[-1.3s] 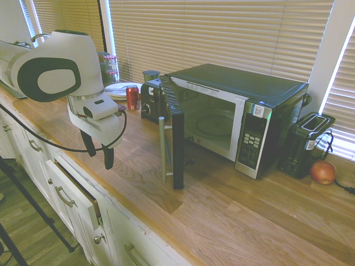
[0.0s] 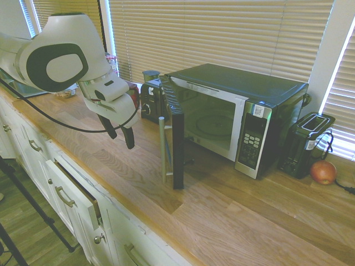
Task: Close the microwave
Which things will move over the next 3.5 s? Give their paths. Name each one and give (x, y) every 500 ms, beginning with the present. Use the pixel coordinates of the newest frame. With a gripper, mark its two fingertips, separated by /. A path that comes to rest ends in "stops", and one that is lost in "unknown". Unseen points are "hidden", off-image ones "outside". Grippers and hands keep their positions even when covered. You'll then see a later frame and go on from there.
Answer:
microwave door: (171, 126) (176, 126) (180, 125) (188, 123) (194, 120) (199, 118) stops
gripper: (132, 143)/(118, 134) (151, 125)/(137, 118) (170, 117)/(156, 109) (195, 110)/(179, 102) (209, 108)/(194, 102) (212, 110)/(196, 103) (177, 117)/(163, 109) (142, 135)/(129, 126)

